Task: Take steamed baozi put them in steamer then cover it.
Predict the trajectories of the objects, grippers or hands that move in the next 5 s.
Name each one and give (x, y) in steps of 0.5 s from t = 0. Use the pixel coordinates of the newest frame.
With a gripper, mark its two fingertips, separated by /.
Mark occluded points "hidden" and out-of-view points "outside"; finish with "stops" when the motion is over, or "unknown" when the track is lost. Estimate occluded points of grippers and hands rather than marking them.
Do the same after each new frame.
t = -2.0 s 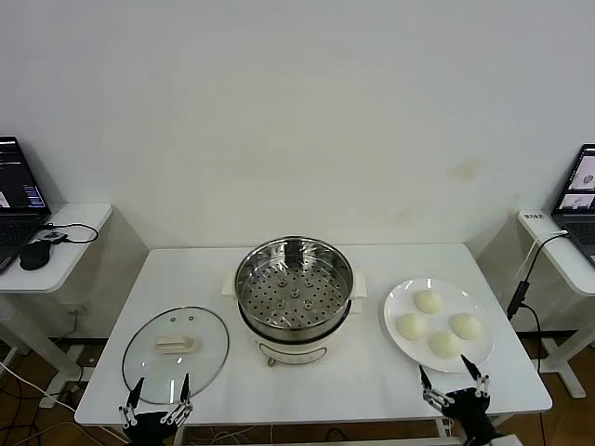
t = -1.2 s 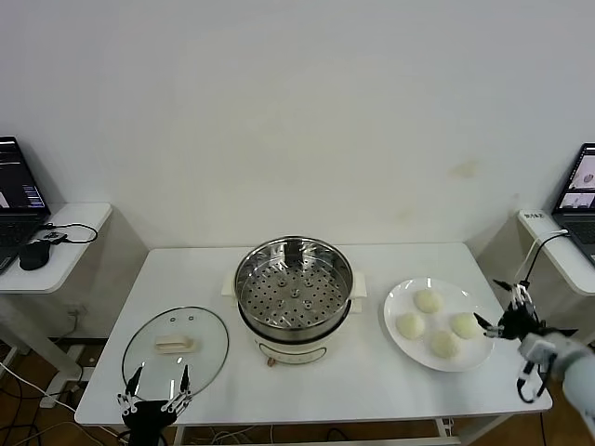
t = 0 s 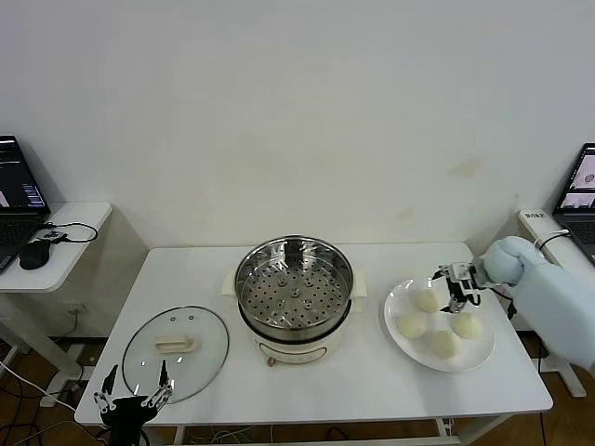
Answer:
white baozi: (429, 301) (429, 301) (429, 300) (426, 276) (423, 246) (349, 230) (300, 251) (293, 259) (289, 264) stops
robot's left gripper: (115, 368)/(162, 363) (112, 367)/(160, 361) (113, 366)/(160, 360) (118, 365)/(165, 360) (126, 360)/(172, 356) (118, 359)/(165, 354) (116, 360)/(163, 354) (119, 359)/(166, 353) (120, 359)/(167, 353) (112, 357)/(161, 352) (115, 356)/(163, 353)
robot's right gripper: (431, 284)/(438, 313) (430, 289)/(436, 313) (430, 293)/(433, 309) (435, 272)/(439, 289) (402, 223)/(407, 242) (323, 230)/(333, 246) (291, 248)/(305, 260) (281, 257)/(299, 266) (281, 248)/(310, 263) (342, 231)/(362, 261) (415, 273)/(427, 308)

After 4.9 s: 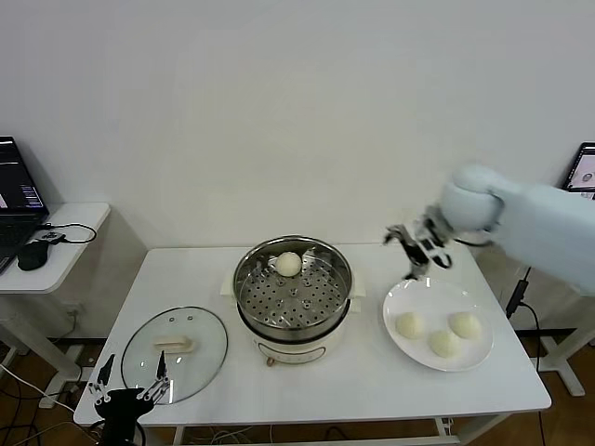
white baozi: (410, 325) (410, 325) (410, 325) (410, 325) (407, 318) (386, 287) (365, 255) (302, 257) (271, 277) (264, 285) (263, 287)
robot's left gripper: (115, 356)/(163, 353) (115, 359)/(163, 356) (111, 360)/(159, 356) (110, 360)/(158, 356) (111, 359)/(159, 355) (114, 353)/(162, 349) (116, 347)/(164, 344) stops
robot's right gripper: (407, 264)/(421, 298) (426, 299)/(436, 333) (416, 310)/(424, 342) (408, 314)/(415, 341) (413, 314)/(419, 337) (418, 277)/(423, 301) (354, 238)/(359, 265) (290, 254)/(292, 280) (270, 269)/(270, 294) (270, 266)/(270, 298) (327, 253)/(335, 287)

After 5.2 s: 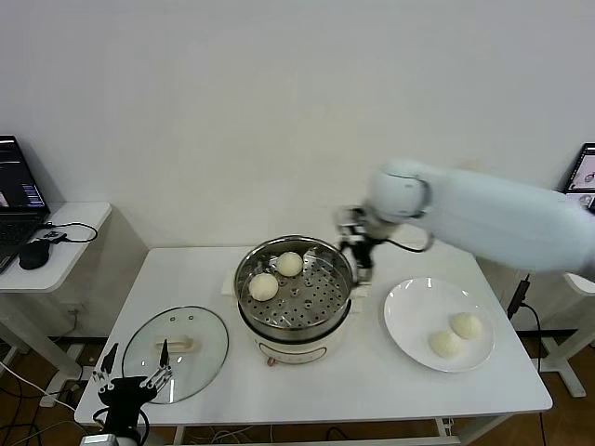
white baozi: (444, 344) (444, 344) (444, 344) (444, 344) (445, 341) (447, 334) (423, 278) (351, 252) (297, 275) (286, 296) (291, 308)
robot's left gripper: (117, 346)/(165, 343) (118, 350)/(165, 347) (113, 355)/(161, 351) (111, 355)/(159, 351) (110, 356)/(158, 352) (111, 354)/(159, 350) (116, 349)/(164, 346) (110, 345)/(158, 341) (106, 346)/(155, 340) stops
robot's right gripper: (368, 263)/(379, 297) (435, 308)/(448, 343) (456, 323)/(467, 357) (447, 323)/(456, 356) (445, 332)/(451, 357) (447, 324)/(452, 346) (419, 257)/(422, 280) (331, 239)/(339, 262) (284, 272)/(299, 291) (278, 294)/(299, 306) (282, 299)/(312, 314)

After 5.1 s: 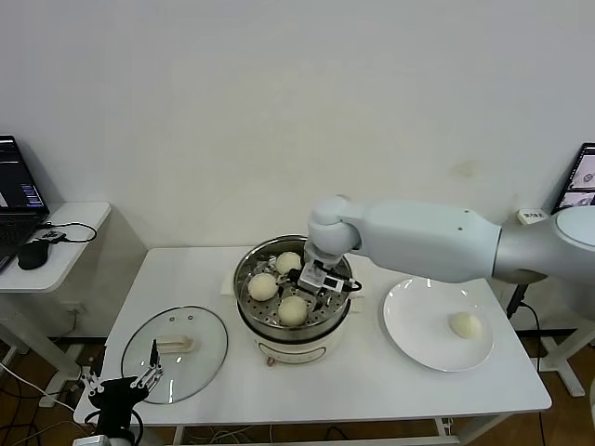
white baozi: (466, 325) (466, 325) (466, 325) (466, 325) (466, 325) (466, 325) (466, 323) (467, 320) (451, 285) (387, 244) (328, 256)
robot's right gripper: (283, 294)/(315, 310) (317, 248)/(341, 275) (416, 265)/(428, 299) (470, 306)/(478, 340) (480, 314)/(487, 346) (471, 308)/(476, 339) (468, 315)/(472, 340) (470, 314)/(473, 334) (454, 270)/(457, 291) (382, 230)/(384, 253) (326, 252)/(328, 274)

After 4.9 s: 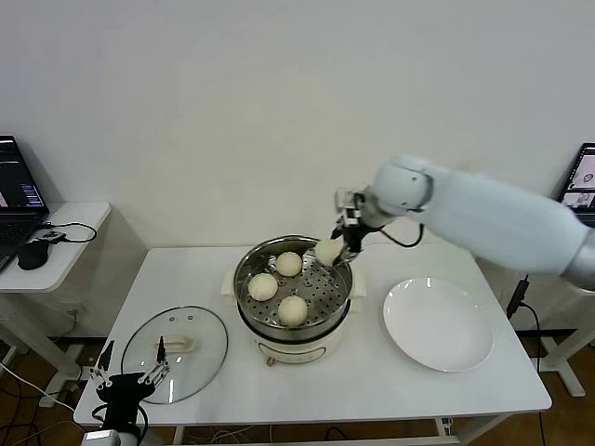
white baozi: (329, 252) (322, 270) (318, 283) stops
robot's left gripper: (113, 343)/(161, 338) (114, 341)/(161, 336) (112, 341)/(160, 336) (110, 340)/(159, 336) (118, 344)/(166, 342) (118, 347)/(163, 353) (148, 336)/(171, 357) (161, 330)/(171, 353) (164, 316)/(171, 339) (170, 311)/(176, 330) (169, 317)/(171, 322)
robot's right gripper: (332, 245)/(333, 267) (322, 267)/(323, 289) (323, 262)/(325, 294) (329, 242)/(322, 275) (360, 228)/(338, 257) (432, 261)/(397, 277) (479, 329)/(440, 335) (490, 359)/(449, 362) (486, 370)/(446, 374) (485, 373)/(444, 377) (480, 374)/(440, 379)

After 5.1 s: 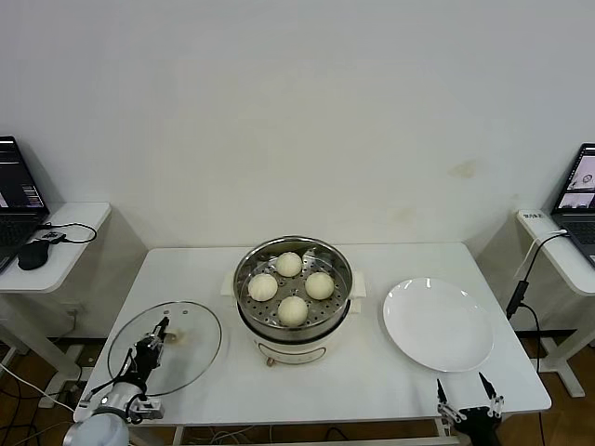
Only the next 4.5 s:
glass lid with cream handle: (165, 348) (148, 321) (182, 303) (228, 289) (273, 274) (290, 279) (293, 282) stops
robot's left gripper: (167, 317)/(168, 320) (143, 292)/(144, 294) (166, 252)/(168, 255) (231, 236)/(232, 238) (269, 239)/(270, 241) (291, 242)/(291, 245) (295, 246)/(295, 249) (295, 247)/(295, 250) (288, 243)/(291, 261) (256, 261)/(276, 288)
robot's right gripper: (479, 374)/(439, 379) (467, 372)/(428, 378) (456, 369)/(418, 376) (440, 370)/(403, 379) (428, 374)/(393, 383) (424, 375)/(388, 385) (423, 374)/(388, 384) (420, 374)/(385, 385) (418, 375)/(383, 386) (424, 374)/(388, 384)

